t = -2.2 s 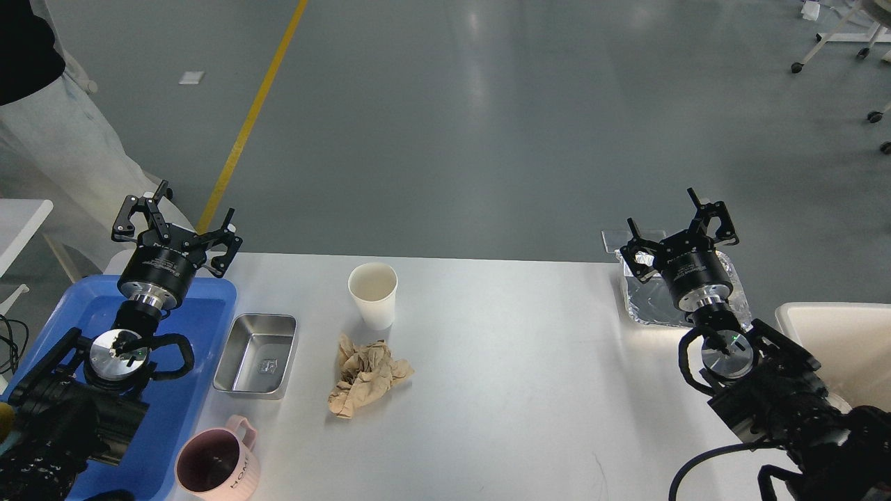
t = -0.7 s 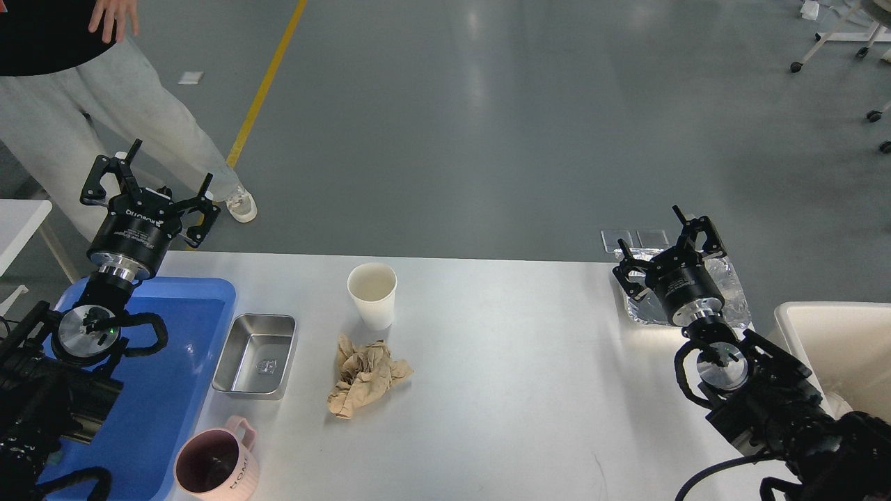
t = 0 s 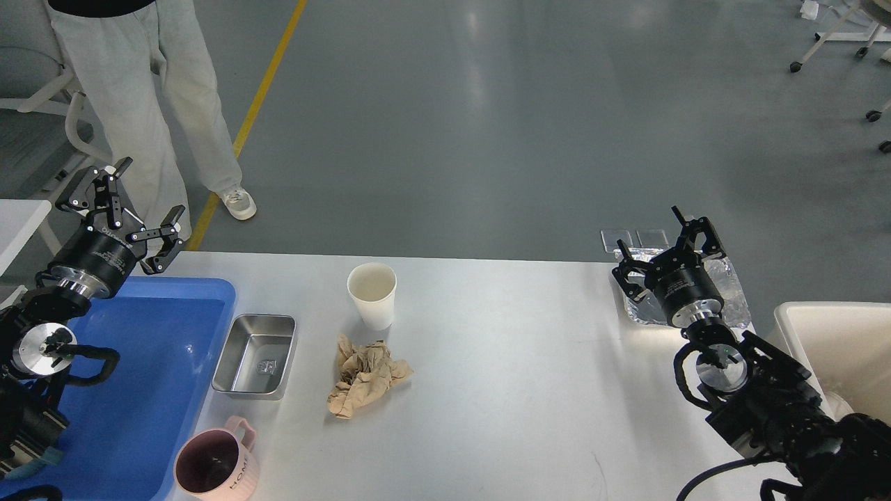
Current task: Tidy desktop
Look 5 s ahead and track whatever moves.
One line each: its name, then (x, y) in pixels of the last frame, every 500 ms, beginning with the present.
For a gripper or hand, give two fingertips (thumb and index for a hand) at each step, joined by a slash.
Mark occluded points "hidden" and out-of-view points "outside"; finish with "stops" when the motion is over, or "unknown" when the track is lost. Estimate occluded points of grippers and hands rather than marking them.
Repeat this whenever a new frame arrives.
hand on the left: outside outside outside outside outside outside outside outside outside (366, 0)/(378, 5) (408, 0)/(421, 7)
robot's left gripper: (134, 165)/(176, 210) (101, 197)/(126, 244) (97, 231)/(97, 280) (54, 253)/(36, 301) outside outside (9, 277)/outside (7, 319)/outside (91, 360)/(60, 399) (93, 434)/(53, 476) (75, 423)/(28, 463)

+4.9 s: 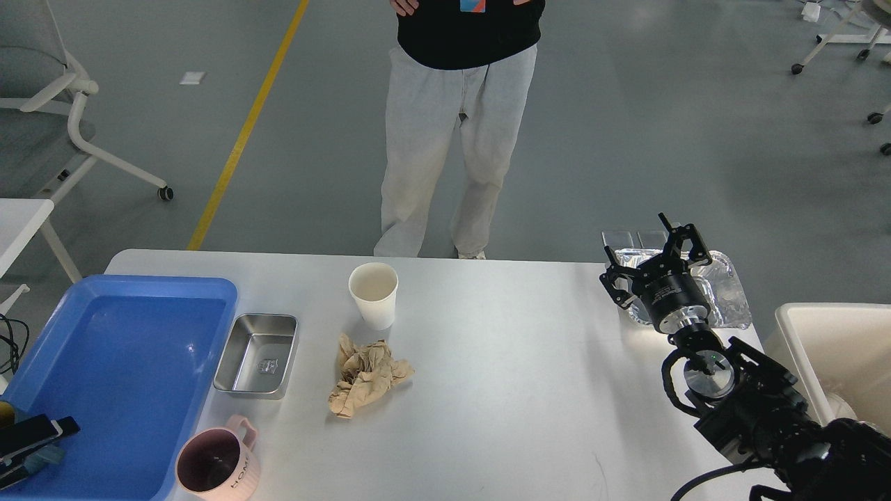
robot's left gripper: (75, 425)/(30, 468) (110, 402)/(70, 440) (84, 305)/(48, 345) (82, 281)/(40, 317) (81, 401)/(22, 424) (144, 409)/(89, 425) (191, 421)/(140, 427) (219, 435)/(176, 435) (215, 439)/(184, 438) (198, 454)/(193, 454) (181, 464)/(181, 464)
robot's right gripper: (657, 212)/(608, 242) (650, 213)/(602, 243) (651, 214)/(603, 244) (649, 214)/(601, 244) (649, 214)/(601, 244) (637, 215)/(589, 245) stops

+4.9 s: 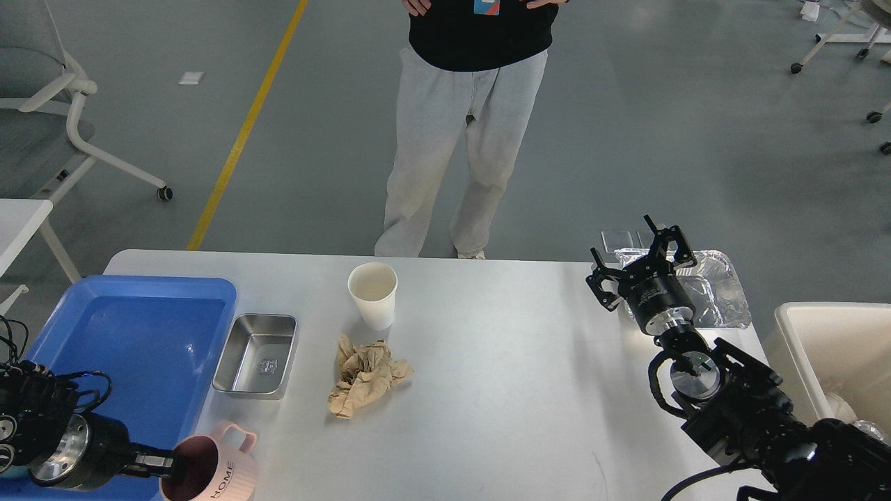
pink HOME mug: (210, 468) (199, 426) (126, 301) (89, 295) (68, 349) (73, 413) (76, 445) (82, 455) stops
robot's left gripper: (183, 464)/(183, 464) (170, 416)/(170, 416) (104, 313)/(103, 313) (51, 278)/(51, 279) (15, 350)/(14, 350) (39, 425)/(38, 426) (41, 453)/(36, 455) (54, 460)/(28, 472) (66, 436)/(17, 463) (38, 390)/outside (65, 367)/(18, 409)
robot's right gripper: (641, 215)/(593, 245) (641, 214)/(593, 245) (637, 211)/(590, 241) (638, 210)/(590, 240) (642, 213)/(595, 244) (654, 215)/(606, 245) stops

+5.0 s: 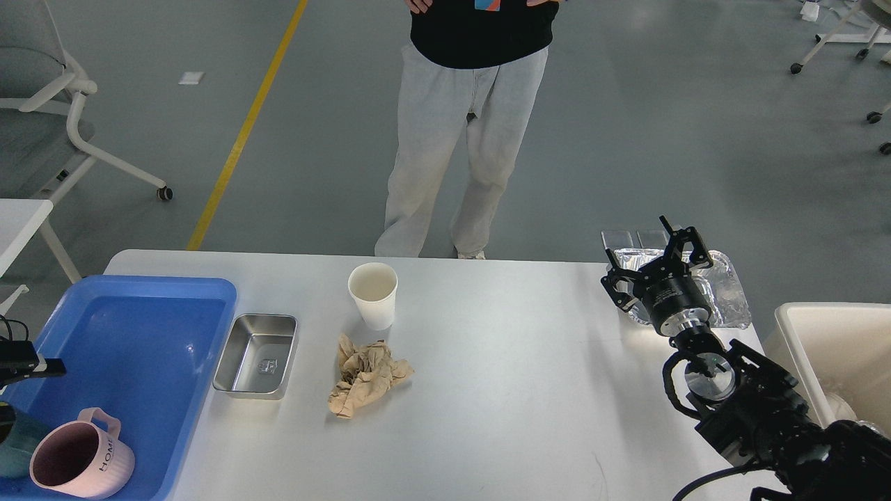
robot's left gripper: (64, 367)/(17, 410) (89, 372)/(36, 406) (53, 348)/outside (75, 342)/(14, 371) (89, 328)/(34, 359) (135, 331)/(91, 361) (196, 300)/(160, 329) (231, 316)/(188, 341) (242, 329)/(209, 348) (240, 338)/(223, 347) (233, 354)/(232, 354)
robot's right gripper: (657, 215)/(609, 245) (658, 224)/(611, 254) (656, 223)/(608, 253) (657, 222)/(609, 252) (658, 225)/(610, 255) (651, 227)/(604, 256) (648, 229)/(601, 259) stops

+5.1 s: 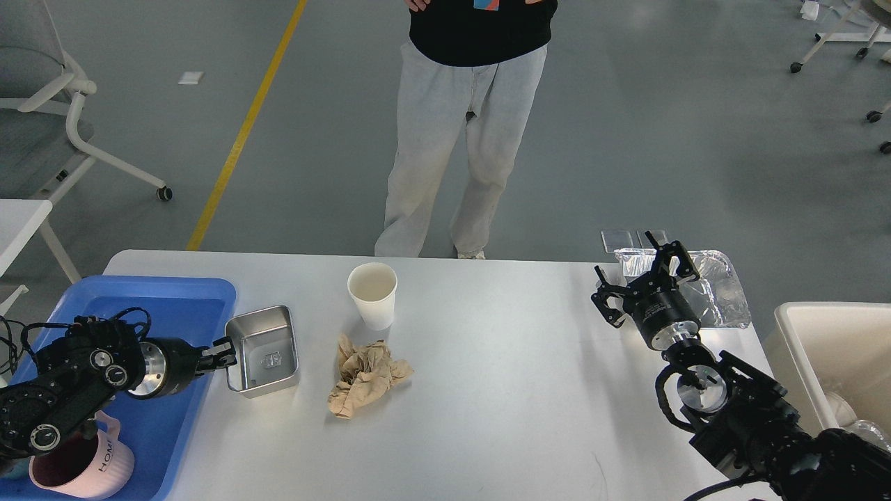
rectangular steel container: (262, 351) (253, 352) (211, 333) (102, 287) (55, 289) (94, 312) (132, 326) (150, 335) stops
robot's left gripper: (231, 355)/(231, 355) (221, 357)/(221, 357) (173, 332)/(173, 332) (59, 288)/(59, 288) (11, 298)/(11, 298) (75, 334)/(75, 334) (102, 348)/(102, 348) (126, 341)/(108, 359) (136, 303)/(103, 347) (187, 143)/(173, 195) (94, 22)/(132, 90)
robot's right gripper: (642, 231)/(597, 262) (642, 230)/(597, 262) (641, 227)/(596, 259) (641, 228)/(595, 259) (644, 229)/(598, 261) (646, 233)/(601, 265) (656, 232)/(610, 263) (656, 232)/(610, 263) (655, 227)/(609, 259) (655, 221)/(609, 253) (704, 192)/(655, 225)

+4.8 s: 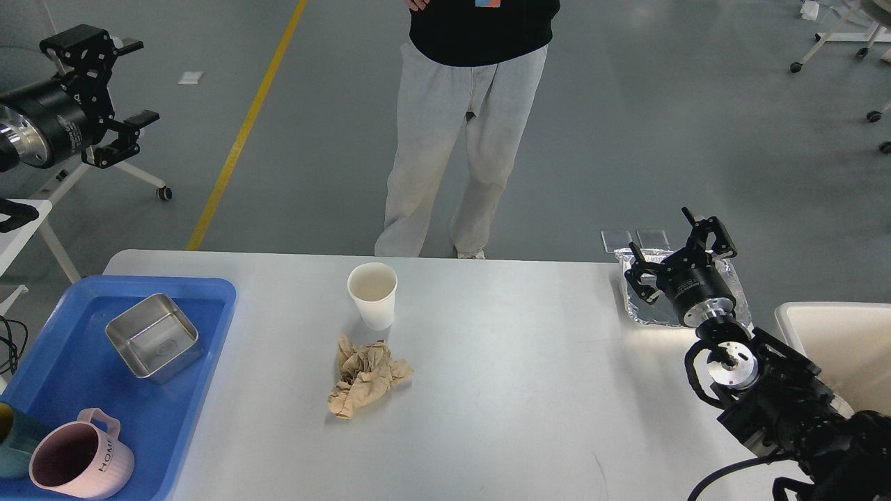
hand on the left: (418, 0)/(429, 3) (419, 0)/(430, 3) (420, 0)/(432, 3) (420, 0)/(432, 3) (418, 0)/(429, 3) (431, 0)/(444, 4) (461, 0)/(475, 6) (496, 0)/(507, 4) (509, 0)/(520, 2) (515, 0)/(523, 0) outside
hand on the right: outside (540, 56)/(528, 70) (544, 70)/(535, 82) (545, 83)/(539, 93) (542, 85)/(538, 97) (557, 89)/(554, 103) (587, 95)/(588, 109) (625, 110)/(622, 124) (638, 127)/(629, 141) (653, 155)/(640, 168) (661, 221)/(657, 237)
robot's left gripper: (134, 39)/(151, 106) (91, 59)/(149, 111) (133, 83)/(192, 129) (134, 104)/(193, 146) (134, 103)/(195, 143) (137, 109)/(199, 147) (154, 130)/(213, 167) (131, 159)/(191, 194) (124, 170)/(184, 203) (109, 175)/(170, 209) (91, 173)/(154, 208)
robot's right gripper: (681, 206)/(633, 238) (742, 178)/(689, 211) (735, 184)/(714, 232) (854, 183)/(866, 233) outside outside outside (786, 267)/(846, 269) (741, 293)/(798, 296) (728, 291)/(779, 303) (630, 225)/(675, 236)

